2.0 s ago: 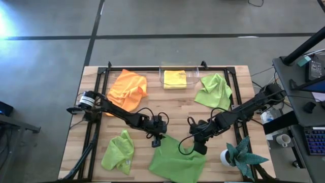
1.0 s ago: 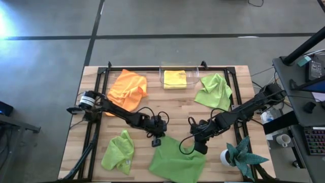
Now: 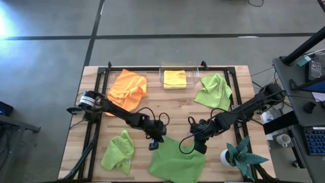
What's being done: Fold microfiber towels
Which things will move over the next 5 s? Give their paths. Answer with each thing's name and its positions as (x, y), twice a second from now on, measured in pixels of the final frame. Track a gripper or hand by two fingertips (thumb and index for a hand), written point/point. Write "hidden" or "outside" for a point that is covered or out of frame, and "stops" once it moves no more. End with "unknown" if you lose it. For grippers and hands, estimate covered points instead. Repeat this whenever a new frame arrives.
green microfiber towel: (176, 160) (173, 146) (170, 135) stops
robot's left gripper: (163, 142)/(163, 142) (160, 122)/(160, 122) (158, 110)/(158, 110) (161, 104)/(161, 104) (158, 95)/(161, 99) (151, 100)/(153, 103) (150, 100)/(152, 102) (149, 104)/(152, 106) (151, 106)/(154, 108) (154, 110)/(157, 112) (156, 111)/(157, 111)
robot's right gripper: (194, 141)/(194, 141) (195, 141)/(195, 141) (195, 137)/(195, 137) (196, 129)/(196, 129) (200, 121)/(200, 121) (198, 119)/(198, 119) (197, 116)/(198, 115) (197, 116)/(198, 115) (197, 116)/(198, 115) (197, 116)/(198, 115) (197, 119)/(198, 118)

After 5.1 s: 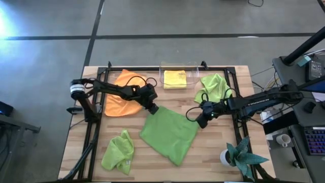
green microfiber towel: (170, 134) (170, 132) (170, 132) (170, 131) (167, 128) (164, 125) (164, 124) (164, 122) (163, 121) (164, 117) (166, 125)
robot's left gripper: (157, 111)/(157, 111) (159, 109)/(159, 109) (159, 109)/(159, 109) (158, 108)/(158, 108) (156, 106)/(156, 106) (155, 104)/(155, 104) (154, 103)/(154, 103) (154, 102)/(154, 102) (150, 103)/(150, 103) (142, 102)/(142, 102) (141, 97)/(141, 97)
robot's right gripper: (195, 119)/(197, 118) (191, 115)/(193, 112) (186, 117)/(188, 114) (184, 122)/(186, 119) (183, 121)/(185, 118) (186, 123)/(187, 120) (188, 124)/(188, 122) (189, 124)/(189, 123) (190, 122)/(190, 122) (193, 112)/(193, 112) (198, 108)/(198, 108)

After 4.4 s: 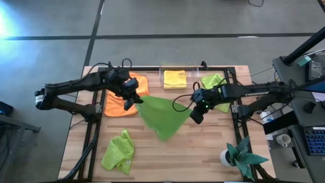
green microfiber towel: (164, 115) (166, 123) (168, 131) (170, 138) (172, 144) (174, 133) (175, 124) (174, 128) (175, 137) (177, 147) (176, 164)
robot's left gripper: (143, 102)/(143, 102) (141, 96)/(141, 96) (141, 110)/(141, 110) (145, 135)/(145, 135) (150, 145)/(150, 145) (152, 120)/(152, 120) (154, 114)/(154, 114) (158, 123)/(158, 123) (155, 135)/(155, 135) (153, 147)/(153, 147) (154, 172)/(154, 172)
robot's right gripper: (192, 114)/(192, 114) (197, 107)/(197, 107) (202, 118)/(202, 118) (207, 139)/(207, 139) (204, 140)/(204, 140) (196, 114)/(196, 114) (200, 111)/(200, 111) (202, 121)/(202, 121) (206, 131)/(206, 131) (211, 142)/(211, 142) (208, 159)/(208, 159)

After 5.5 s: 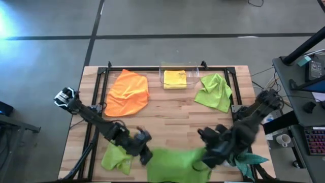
green microfiber towel: (179, 166) (177, 147) (176, 134) (176, 130) stops
robot's left gripper: (153, 154)/(153, 154) (154, 127)/(154, 127) (156, 113)/(156, 113) (153, 110)/(153, 110) (151, 109)/(154, 111) (154, 109)/(156, 113) (158, 109)/(159, 113) (157, 109)/(159, 113) (157, 115)/(158, 120) stops
robot's right gripper: (206, 148)/(206, 148) (202, 127)/(202, 127) (204, 114)/(204, 114) (202, 111)/(202, 111) (201, 109)/(201, 109) (201, 111)/(202, 111) (202, 114)/(202, 114) (205, 125)/(205, 125) (213, 137)/(213, 136) (208, 143)/(208, 142) (201, 149)/(201, 149)

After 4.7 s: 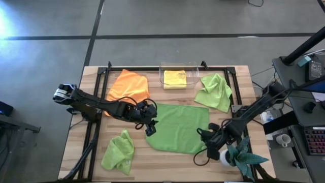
hand on the right: outside outside outside outside (52, 151)/(56, 156) (60, 87)/(65, 92) (70, 50)/(73, 54) (76, 32)/(79, 35) outside outside outside
robot's left gripper: (157, 117)/(158, 121) (157, 117)/(158, 121) (157, 117)/(158, 121) (156, 124)/(157, 128) (153, 134)/(153, 139) (153, 137)/(153, 141) (153, 137)/(153, 141) (152, 137)/(152, 142) (151, 138)/(151, 142) (151, 138)/(151, 142) (152, 141)/(152, 145)
robot's right gripper: (205, 145)/(205, 145) (198, 149)/(198, 149) (197, 148)/(196, 144) (204, 151)/(202, 146) (206, 150)/(204, 145) (206, 150)/(205, 145) (205, 150)/(204, 146) (204, 152)/(203, 149) (205, 152)/(204, 151) (205, 152)/(205, 152) (200, 146)/(200, 146)

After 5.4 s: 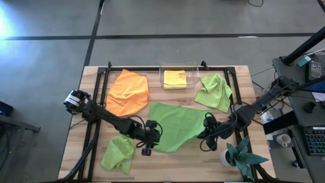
green microfiber towel: (176, 126) (175, 125) (174, 125) (174, 124) (174, 123) (175, 120) (176, 119) (178, 122) stops
robot's left gripper: (159, 139)/(159, 144) (169, 129)/(169, 134) (178, 130)/(178, 134) (182, 129)/(182, 134) (179, 130)/(180, 134) (168, 130)/(169, 134) (157, 127)/(159, 131) (151, 129)/(152, 133) (154, 129)/(154, 133) (154, 124)/(154, 129) (155, 123)/(155, 127)
robot's right gripper: (197, 137)/(197, 137) (194, 130)/(194, 130) (192, 127)/(192, 127) (191, 125)/(191, 125) (192, 123)/(192, 123) (199, 119)/(199, 119) (202, 119)/(202, 119) (205, 122)/(205, 122) stops

